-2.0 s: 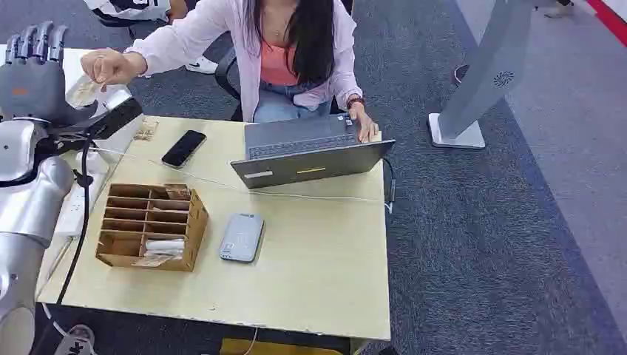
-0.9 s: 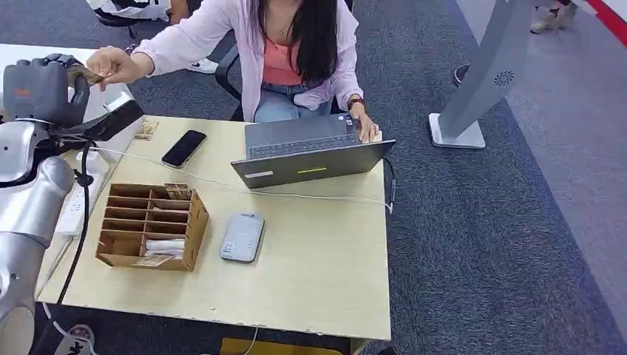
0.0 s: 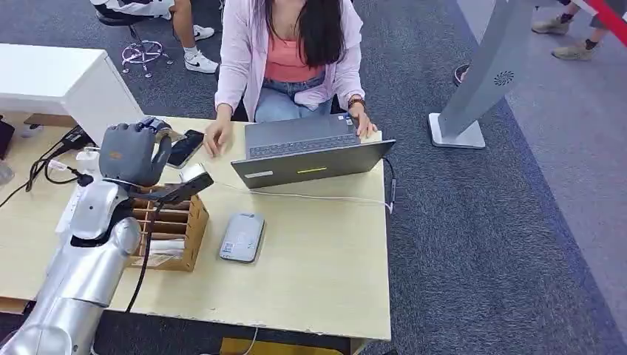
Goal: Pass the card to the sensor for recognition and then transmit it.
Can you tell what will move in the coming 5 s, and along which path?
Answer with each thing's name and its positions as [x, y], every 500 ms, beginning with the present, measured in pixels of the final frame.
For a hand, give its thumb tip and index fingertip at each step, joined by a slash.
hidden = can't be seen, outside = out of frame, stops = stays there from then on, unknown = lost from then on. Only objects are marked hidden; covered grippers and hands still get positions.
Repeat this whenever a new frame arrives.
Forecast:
beige card: [168, 134] [211, 160] [227, 176] [235, 189] [236, 201] [235, 209] [233, 218] [232, 224] [208, 151] [166, 103] [113, 56]
dark gray laptop: [310, 152] [310, 152] [314, 144] [315, 140] stops
robot hand: [166, 138]/[167, 127] [212, 164]/[214, 154] [228, 179]/[231, 169] [236, 192]/[239, 182] [237, 203]/[241, 193] [236, 212]/[240, 202] [234, 221]/[239, 210] [233, 227]/[238, 216] [209, 155]/[212, 145] [162, 105]/[163, 95] [109, 59]/[109, 46]
human hand on the left: [219, 145]/[215, 156] [242, 138]/[241, 151] [254, 126]/[249, 140] [261, 121]/[253, 134] [265, 120]/[255, 132] [264, 120]/[254, 132] [264, 120]/[254, 132] [264, 121]/[254, 132] [239, 114]/[235, 127] [141, 83]/[154, 98] [113, 54]/[111, 65]
human hand on the right: [352, 116]/[359, 135] [352, 115]/[359, 134] [353, 109]/[360, 127] [351, 106]/[360, 123] stops

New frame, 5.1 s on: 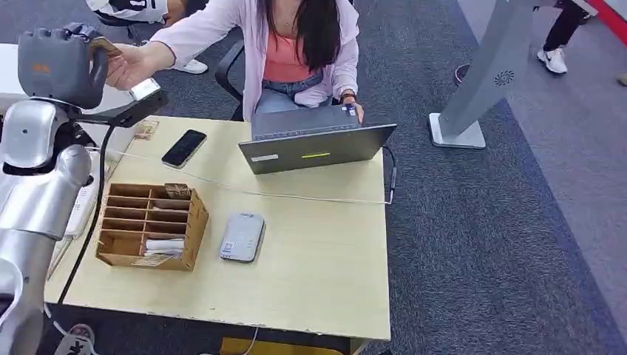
beige card: [103, 47] [139, 79] [204, 127] [231, 147] stops
robot hand: [99, 50]/[98, 36] [110, 76]/[94, 22] [135, 109]/[112, 36] [156, 169]/[138, 105] [169, 234]/[159, 175] [171, 263]/[167, 206] [169, 275]/[167, 218] [165, 278]/[163, 220] [159, 278]/[155, 220] [155, 277]/[149, 219] [150, 277]/[141, 220]
human hand on the left: [108, 48]/[102, 59] [127, 74]/[132, 84] [191, 117]/[193, 125] [224, 137]/[218, 142] stops

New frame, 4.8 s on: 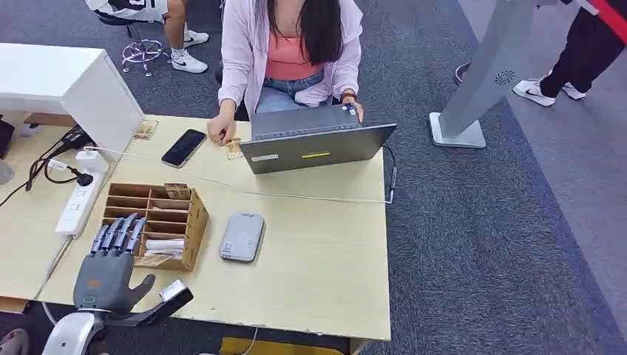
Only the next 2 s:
robot hand: [152, 276]/[143, 219] [148, 279]/[138, 222] [150, 281]/[142, 227] [148, 276]/[144, 239] [144, 268]/[145, 253]

